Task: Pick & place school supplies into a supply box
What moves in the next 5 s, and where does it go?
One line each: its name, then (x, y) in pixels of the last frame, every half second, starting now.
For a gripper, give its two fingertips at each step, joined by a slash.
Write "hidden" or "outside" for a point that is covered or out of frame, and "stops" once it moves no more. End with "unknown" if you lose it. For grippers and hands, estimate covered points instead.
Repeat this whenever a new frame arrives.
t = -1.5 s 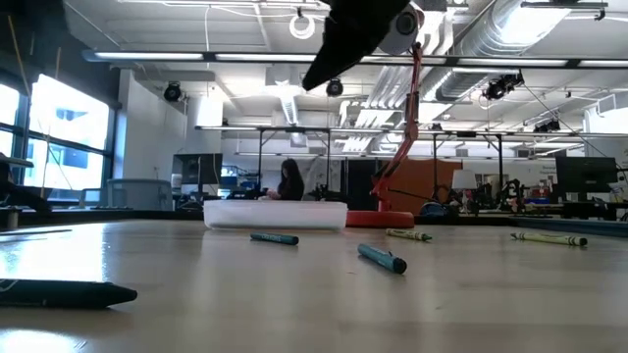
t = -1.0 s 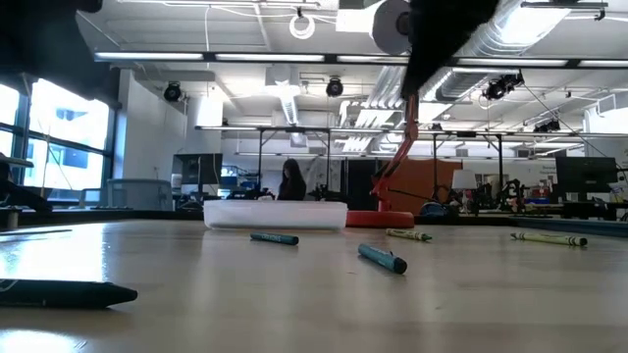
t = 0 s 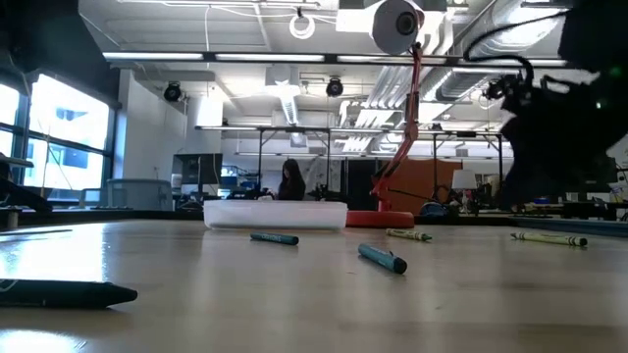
yellow-green crayon: (549, 238) (549, 238) (548, 238) (548, 237) (496, 210) (322, 98) (304, 159) (286, 219) stops
robot's left gripper: (111, 91)/(113, 76) (110, 91)/(113, 76) (111, 91)/(114, 75) (113, 90)/(116, 74) (113, 89)/(116, 74) (117, 87)/(120, 72) (117, 87)/(120, 71) (117, 87)/(120, 71) (120, 85)/(124, 69) (125, 80)/(130, 64) (126, 79)/(131, 63)
robot's right gripper: (496, 202)/(505, 201) (517, 229)/(528, 227) (526, 243)/(537, 239) (509, 255)/(511, 254) (452, 214)/(453, 214) (292, 94)/(292, 94) (261, 189)/(261, 189) (263, 190)/(265, 189) (269, 154)/(274, 151) (365, 176)/(374, 172) (379, 205)/(390, 205)

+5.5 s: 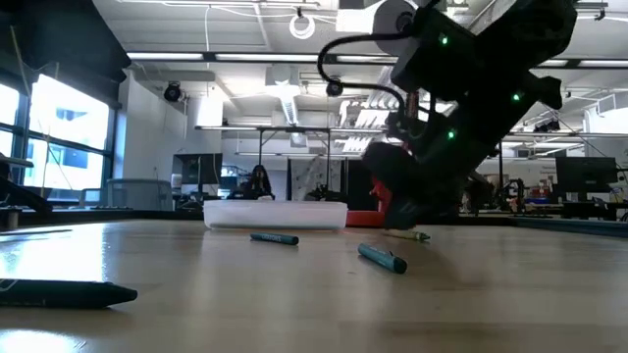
green crayon with yellow wrapper: (407, 234) (401, 233) (398, 233) (335, 204) (286, 188) (294, 218) (294, 224) (294, 224) (294, 224) hidden hidden
robot's right gripper: (384, 229)/(396, 229) (389, 248)/(400, 246) (387, 253)/(389, 252) (310, 119)/(311, 120) (270, 187)/(271, 187) (278, 203)/(282, 202) (265, 152)/(273, 153) (269, 190)/(281, 192) (269, 215)/(281, 215) (272, 238)/(284, 238) (282, 274)/(287, 272)

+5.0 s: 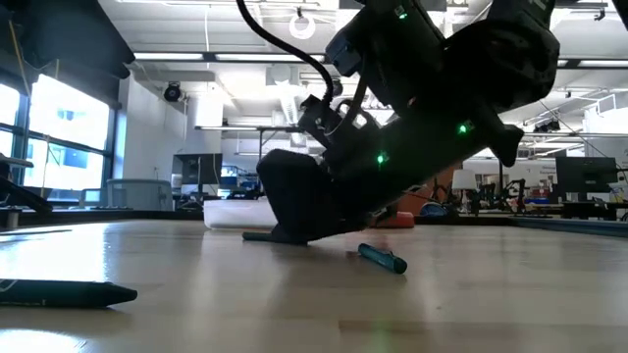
teal crayon: (275, 238) (289, 222) (300, 209) hidden hidden hidden hidden hidden hidden hidden hidden
teal crayon: (382, 258) (382, 258) (382, 258) (382, 258) (382, 258) (382, 258) (382, 258) (382, 257) (376, 256) (280, 172) (281, 182)
robot's right gripper: (282, 274)/(287, 272) (273, 179)/(274, 178) (285, 214)/(286, 214) (264, 173)/(271, 173) (349, 129)/(324, 133) (388, 153)/(352, 150) (386, 210)/(350, 205) (396, 277)/(360, 268) (372, 283)/(370, 283) (250, 171)/(250, 170) (282, 185)/(282, 185)

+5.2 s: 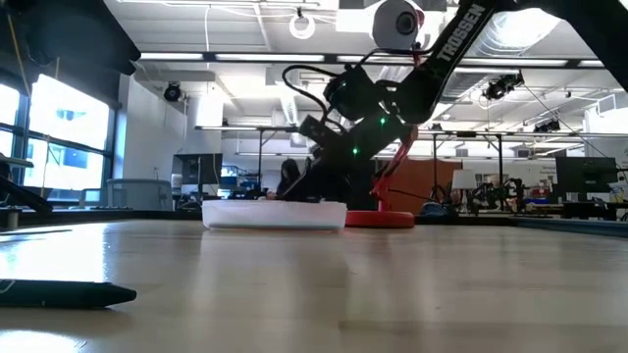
dark teal crayon: (54, 293) (54, 293) (54, 293) (54, 293) (54, 293) (54, 293) (57, 293) (61, 292) (68, 289) (86, 280) (132, 235)
robot's left gripper: (136, 72)/(141, 56) (135, 72)/(141, 56) (104, 9)/outside (111, 92)/(19, 12) (86, 267)/outside (80, 286)/outside (130, 305)/(76, 316) (146, 338)/outside outside outside (187, 238)/(184, 238)
robot's right gripper: (284, 199)/(284, 198) (268, 185)/(270, 181) (244, 173)/(248, 168) (246, 165)/(251, 157) (238, 160)/(244, 154) (237, 160)/(243, 154) (228, 160)/(233, 154) (227, 160)/(231, 155) (226, 160)/(231, 155) (225, 160)/(230, 155) (237, 184)/(243, 182)

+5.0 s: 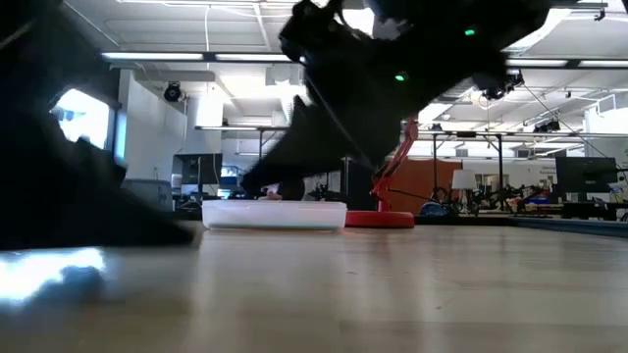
dark teal crayon: (132, 235) (265, 154) (293, 189) (290, 218) (289, 224) stops
green-handled scissors: hidden (25, 233) (25, 233) (25, 233) (25, 233) (25, 233) (25, 233) (25, 233) (22, 233) (50, 225) (131, 208)
robot's left gripper: (187, 238)/(184, 238) (299, 157)/(300, 157) (321, 187)/(323, 187) (297, 206)/(303, 206) (288, 113)/(291, 107) (50, 72)/(54, 66) outside outside outside outside (14, 212)/(16, 213)
robot's right gripper: (237, 184)/(243, 182) (374, 251)/(372, 249) (423, 257)/(418, 256) (430, 257)/(424, 255) (414, 259)/(410, 256) (421, 261)/(416, 258) (420, 260)/(416, 257) (415, 258)/(411, 255) stops

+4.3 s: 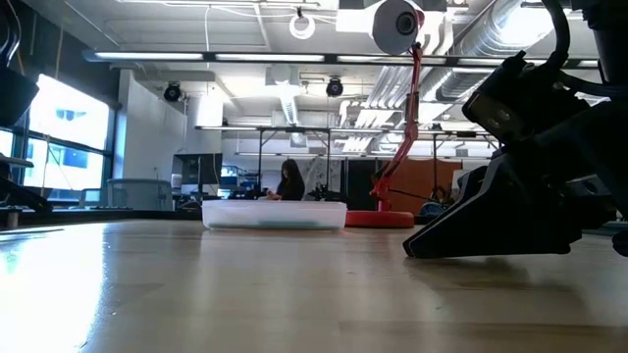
green-handled scissors: (18, 232) (99, 215) (180, 197) (261, 179) (272, 188) (271, 208) (269, 222) (269, 222) (269, 223) (264, 223) (259, 223)
robot's left gripper: outside outside (234, 145)/(235, 144) (241, 184)/(241, 184) (245, 198)/(245, 198) (250, 196)/(253, 196) (251, 196)/(253, 194) (255, 203)/(256, 204) (257, 207)/(258, 207) (260, 211)/(261, 212) (246, 214)/(246, 213)

